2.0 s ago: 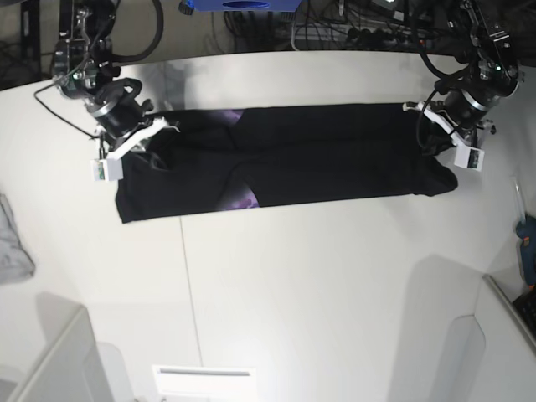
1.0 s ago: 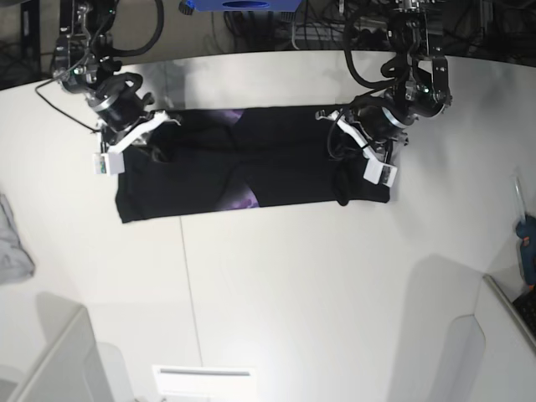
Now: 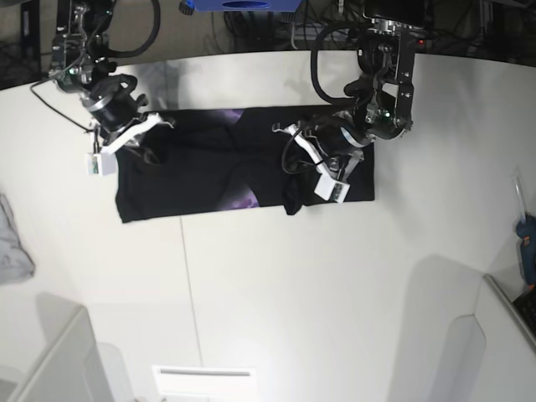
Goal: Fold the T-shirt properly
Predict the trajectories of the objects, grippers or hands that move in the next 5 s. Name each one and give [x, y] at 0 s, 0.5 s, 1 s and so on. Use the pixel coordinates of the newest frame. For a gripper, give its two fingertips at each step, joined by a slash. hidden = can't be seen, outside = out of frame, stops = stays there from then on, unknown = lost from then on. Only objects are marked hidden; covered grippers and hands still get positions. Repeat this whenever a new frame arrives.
black T-shirt with sun print: [244, 159] [243, 159] [243, 159] [243, 159] [243, 159] [243, 159] [243, 159] [243, 160] [213, 162] [230, 167] [252, 168]
robot's left gripper: [280, 168]/[277, 167] [280, 167]/[277, 166] [284, 169]/[272, 165] [291, 179]/[274, 174] [407, 154]/[407, 154] [404, 143]/[404, 143] [374, 149]/[373, 149] [365, 160]/[365, 160] [312, 163]/[312, 163] [310, 174]/[309, 174] [314, 173]/[314, 172]
robot's right gripper: [158, 169]/[157, 169] [157, 170]/[157, 170] [157, 170]/[157, 170] [136, 179]/[135, 179] [127, 205]/[103, 191] [129, 188]/[107, 176] [144, 178]/[121, 168] [154, 179]/[138, 173] [125, 182]/[122, 181] [164, 202]/[160, 201] [213, 193]/[210, 192]

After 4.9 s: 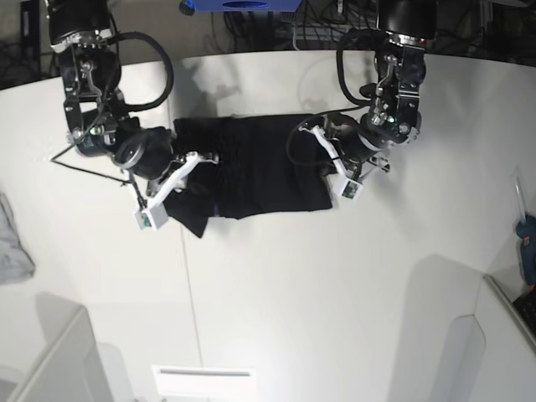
black T-shirt with sun print: [250, 168] [262, 166] [265, 167] [268, 166] [271, 166] [271, 166] [272, 165] [272, 165] [274, 166] stops
robot's left gripper: [313, 173]/[313, 173] [319, 169]/[319, 169] [320, 169]/[319, 169] [320, 168]/[320, 168] [321, 167]/[321, 166] [362, 146]/[362, 146] [418, 137]/[418, 137] [429, 138]/[429, 138] [429, 140]/[429, 140] [429, 141]/[429, 141] [399, 170]/[378, 166]
robot's right gripper: [203, 197]/[199, 197] [249, 187]/[246, 186] [263, 193]/[259, 193] [265, 186]/[261, 185] [282, 186]/[278, 186] [282, 190]/[278, 190] [289, 190]/[271, 188] [304, 193]/[286, 191] [339, 178]/[321, 178] [370, 184]/[351, 190] [250, 211]/[249, 211]

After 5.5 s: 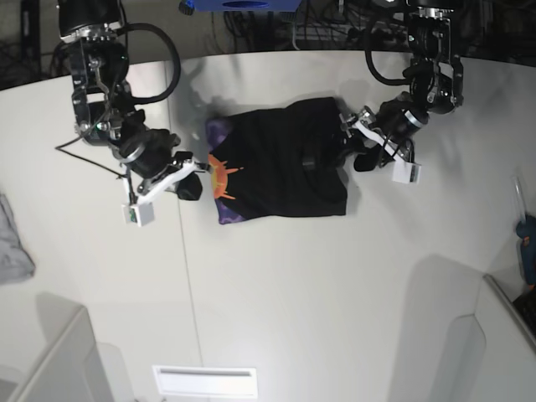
black T-shirt with sun print: [279, 162] [276, 162] [273, 162] [269, 158] [265, 152] [263, 150] [262, 152] [260, 153] [258, 153] [256, 154] [257, 161]
robot's left gripper: [353, 171]/[326, 167] [329, 174]/[303, 175] [310, 176]/[286, 176] [304, 168]/[298, 168] [295, 171]/[290, 166] [276, 174]/[275, 166] [263, 175]/[264, 167] [257, 175]/[258, 167] [251, 175]/[252, 167] [249, 178]/[250, 170] [245, 217]/[253, 174]
robot's right gripper: [195, 204]/[195, 204] [193, 202]/[192, 202] [192, 202]/[192, 202] [166, 196]/[165, 196] [144, 170]/[144, 170] [141, 144]/[141, 144] [144, 132]/[144, 132] stops

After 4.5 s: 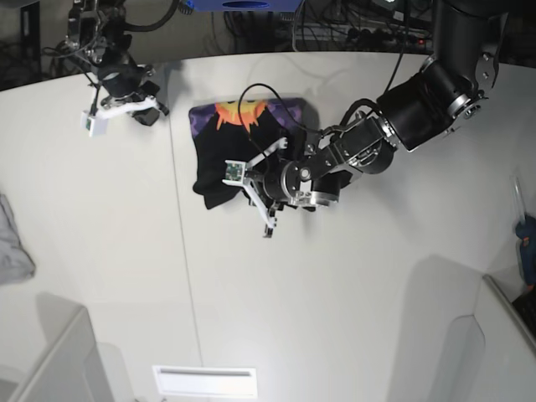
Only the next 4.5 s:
black T-shirt with sun print: [256, 154] [257, 161] [262, 168] stops
robot's left gripper: [249, 178]/[250, 170] [245, 217]/[253, 174] [232, 268]/[236, 221] [292, 252]/[292, 252] [353, 151]/[353, 150] [391, 70]/[390, 70] [401, 5]/[401, 5] outside outside [354, 2]/[354, 1]
robot's right gripper: [147, 128]/[146, 128] [146, 128]/[146, 128] [147, 131]/[146, 131] [137, 138]/[137, 138] [155, 109]/[155, 109] [137, 61]/[137, 61] [151, 4]/[151, 4] outside outside outside

